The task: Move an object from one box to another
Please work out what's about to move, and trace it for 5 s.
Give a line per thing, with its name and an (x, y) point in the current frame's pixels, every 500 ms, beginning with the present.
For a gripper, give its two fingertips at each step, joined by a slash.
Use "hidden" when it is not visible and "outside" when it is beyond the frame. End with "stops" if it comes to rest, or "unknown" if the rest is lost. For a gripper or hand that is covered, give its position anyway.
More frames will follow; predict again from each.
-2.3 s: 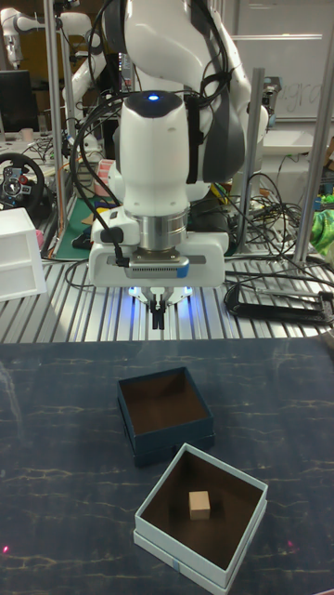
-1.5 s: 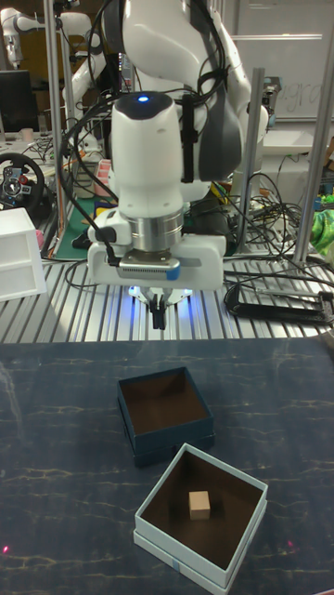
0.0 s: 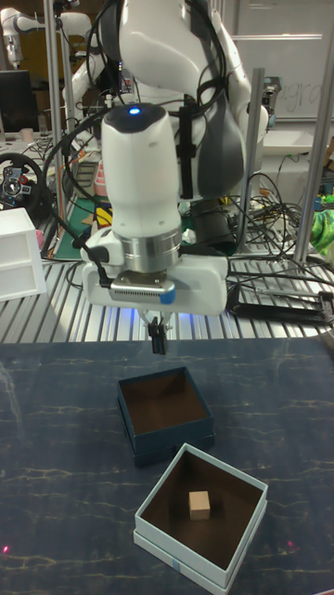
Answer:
robot gripper: (156, 352)/(163, 354) (156, 356)/(163, 357) (157, 357)/(163, 358) (158, 359)/(165, 360) (162, 369)/(169, 370) (167, 379)/(173, 380) (174, 398)/(180, 399) (183, 422)/(189, 424) (187, 441)/(194, 442) (192, 462)/(198, 463) (193, 476)/(199, 478)

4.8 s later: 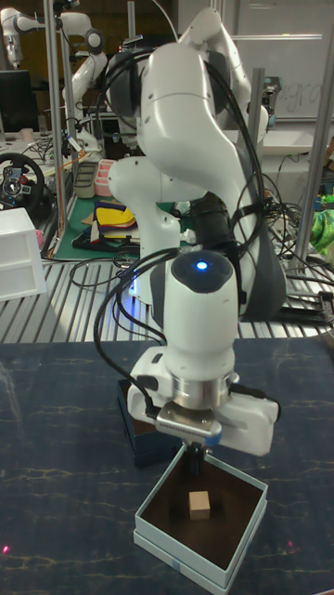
light blue box: (201, 518) (201, 518) (201, 518) (201, 518) (201, 518) (201, 518) (201, 518) (201, 518) (204, 519) (208, 520) (211, 520)
robot gripper: (193, 473)/(199, 474) (193, 482)/(199, 484) (193, 491)/(199, 492) (193, 498)/(199, 499) (191, 502)/(201, 504) (186, 502)/(206, 504) (177, 501)/(216, 505) (168, 499)/(226, 507) (170, 500)/(226, 508) (174, 502)/(224, 508) (178, 503)/(222, 509)

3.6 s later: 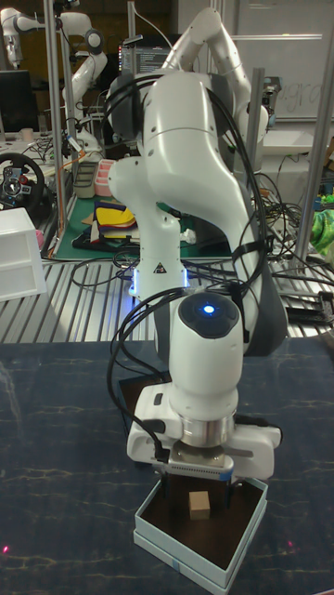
small wooden cube: (199, 505) (200, 505) (201, 506) (201, 506) (202, 506) (203, 506) (203, 507) (213, 495) (223, 484) (223, 450) (219, 426)
light blue box: (201, 518) (205, 519) (208, 520) (212, 521) (216, 522) (219, 522) (223, 523) stops
robot gripper: (166, 499)/(228, 507) (171, 500)/(226, 508) (175, 502)/(224, 508) (179, 503)/(222, 509) (183, 505)/(220, 510) (187, 506)/(218, 510) (191, 508)/(216, 511) (202, 495)/(226, 500) (211, 483)/(236, 488) (211, 449)/(236, 454) (208, 425)/(232, 430)

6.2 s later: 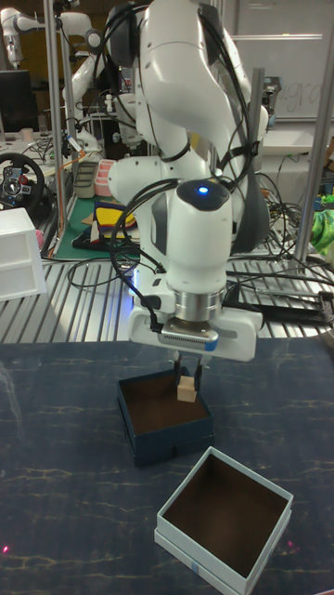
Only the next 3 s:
small wooden cube: (187, 389) (178, 391) (178, 398) (180, 405) (183, 415) (187, 425) (188, 429)
robot gripper: (177, 387)/(197, 391) (169, 390)/(189, 392) (169, 397)/(189, 399) (167, 400)/(191, 402) (162, 401)/(196, 404) (156, 403)/(202, 406) (154, 403)/(204, 407)

